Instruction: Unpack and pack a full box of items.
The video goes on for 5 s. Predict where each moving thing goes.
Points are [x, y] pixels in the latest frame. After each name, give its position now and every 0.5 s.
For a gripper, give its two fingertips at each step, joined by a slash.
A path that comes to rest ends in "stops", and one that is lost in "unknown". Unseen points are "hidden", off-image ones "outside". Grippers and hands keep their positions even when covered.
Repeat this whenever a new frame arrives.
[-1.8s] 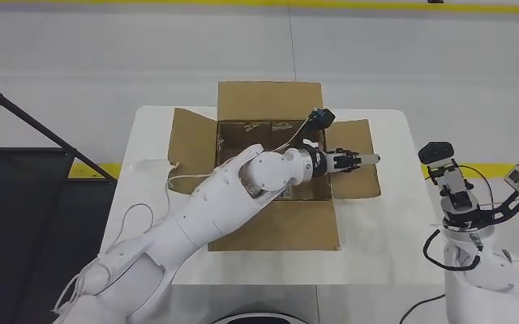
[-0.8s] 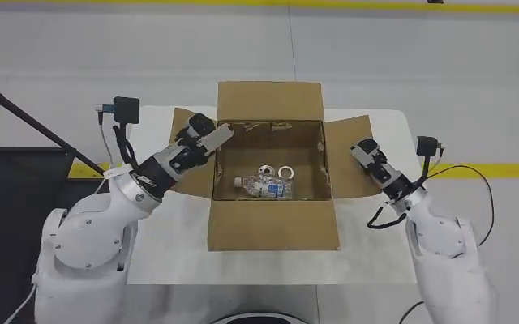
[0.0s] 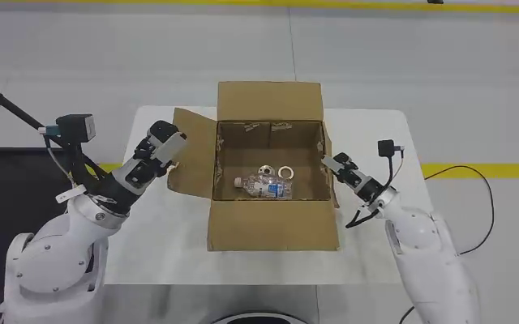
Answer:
clear plastic water bottle: [264, 187] [258, 187] [258, 187] [258, 187] [258, 187] [258, 187] [258, 187] [256, 185] [256, 177] [256, 169] [268, 157]
robot's left gripper: [171, 128]/[182, 138] [171, 128]/[182, 138] [150, 128]/[155, 131] [124, 143]/[117, 139] stops
robot's right gripper: [322, 158]/[334, 159] [314, 156]/[327, 157] [293, 146]/[317, 128] [259, 162]/[287, 139] [251, 183]/[283, 152] [250, 200]/[276, 165] [253, 205]/[276, 169] [255, 201]/[272, 176] [251, 193]/[266, 171] [251, 183]/[266, 162] [252, 166]/[269, 144]

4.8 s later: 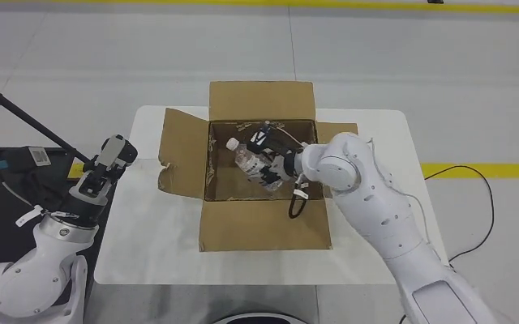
clear plastic water bottle: [255, 164] [287, 146] [317, 130] [352, 131] [386, 133] [395, 145] [392, 150] [389, 149] [386, 153] stops
robot's right gripper: [249, 179]/[265, 157] [269, 150]/[285, 125] [300, 148]/[315, 123] [346, 135]/[376, 126] [369, 132]/[401, 133] [384, 153]/[413, 157] [379, 153]/[405, 158] [376, 147]/[403, 152] [369, 146]/[411, 154] [355, 121]/[403, 122] [277, 156]/[318, 127]

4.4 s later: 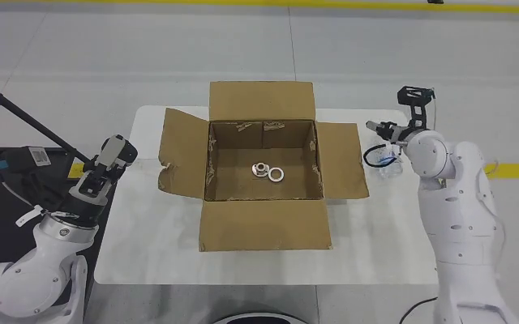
white tape roll: [276, 174] [276, 174] [276, 174] [276, 174] [276, 174] [276, 174] [276, 174] [271, 168] [273, 150] [306, 129] [355, 133]
robot's right gripper: [365, 123]/[411, 128] [289, 153]/[332, 125] [258, 165]/[294, 132] [258, 179]/[287, 147] [271, 172]/[281, 162] [272, 175]/[283, 163] [276, 172]/[278, 170] [275, 168]/[276, 168] [263, 145]/[263, 145] [301, 124]/[301, 123] [355, 123]/[356, 123]

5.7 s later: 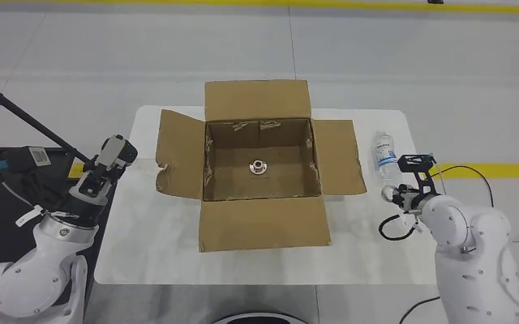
metal flange: [258, 167] [258, 167] [258, 167] [258, 167] [258, 167] [258, 167] [258, 167] [258, 167] [257, 167] [254, 161] [252, 158]
robot's right gripper: [395, 192]/[396, 192] [401, 199]/[402, 199] [391, 193]/[403, 195] [377, 176]/[412, 180] [296, 161]/[333, 134] [249, 173]/[270, 147] [247, 174]/[267, 153] [248, 171]/[262, 157] [252, 168]/[257, 162] [248, 158]/[253, 153] [248, 158]/[252, 152]

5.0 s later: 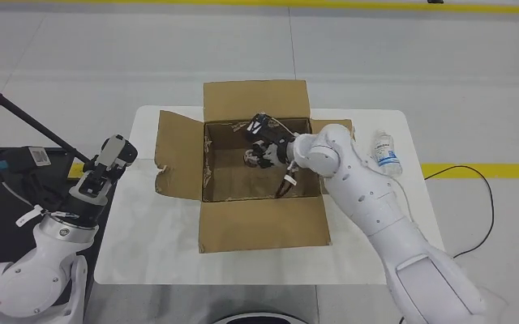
metal flange: [252, 158] [270, 163] [313, 156] [374, 166] [409, 188] [409, 194] stops
robot's left gripper: [124, 143]/[117, 139] [124, 143]/[117, 139] [124, 143]/[117, 139] [124, 143]/[117, 139] [124, 143]/[117, 139] [124, 143]/[117, 139] [124, 143]/[117, 139] [124, 143]/[117, 139] [109, 159]/[117, 170] [128, 188]/[154, 197] [137, 173]/[175, 175]
robot's right gripper: [248, 158]/[253, 152] [264, 166]/[269, 158] [304, 155]/[308, 147] [377, 163]/[386, 161] [411, 186]/[420, 189] [409, 190]/[417, 194] [405, 190]/[414, 194] [396, 176]/[434, 193] [384, 146]/[433, 160] [368, 137]/[415, 145] [370, 148]/[417, 157]

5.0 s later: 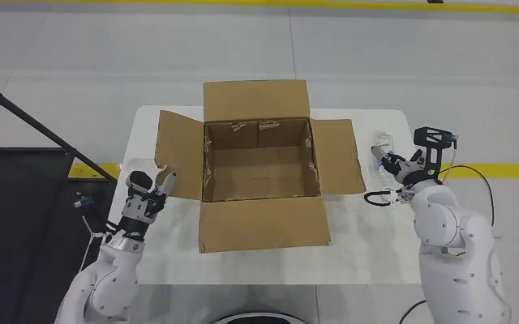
robot's left gripper: [137, 174]/[174, 176] [137, 163]/[177, 165] [131, 154]/[168, 156] [100, 152]/[130, 158] [84, 141]/[99, 151] [89, 139]/[102, 149] stops
robot's right gripper: [370, 147]/[417, 156] [373, 154]/[421, 163] [374, 162]/[424, 169] [374, 166]/[425, 172] [377, 180]/[428, 183] [376, 189]/[422, 189] [379, 188]/[422, 189] [388, 190]/[405, 190] [389, 192]/[402, 193] [383, 194]/[396, 194] [383, 195]/[393, 196]

